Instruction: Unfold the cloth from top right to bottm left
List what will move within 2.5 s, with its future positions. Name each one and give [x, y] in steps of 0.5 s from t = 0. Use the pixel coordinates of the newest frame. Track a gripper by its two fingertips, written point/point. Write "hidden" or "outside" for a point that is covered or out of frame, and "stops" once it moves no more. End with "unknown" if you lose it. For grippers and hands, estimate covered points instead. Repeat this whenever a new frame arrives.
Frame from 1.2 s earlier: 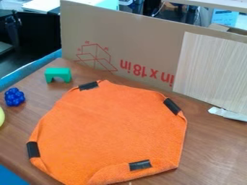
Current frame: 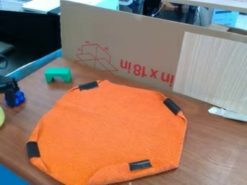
yellow toy banana: [0, 117] hidden hidden hidden hidden [50, 121]
black robot gripper: [12, 107]/[0, 112] [7, 112]/[0, 116] [2, 116]/[0, 120] [13, 119]/[9, 122] [36, 121]/[23, 123] [58, 122]/[37, 124]

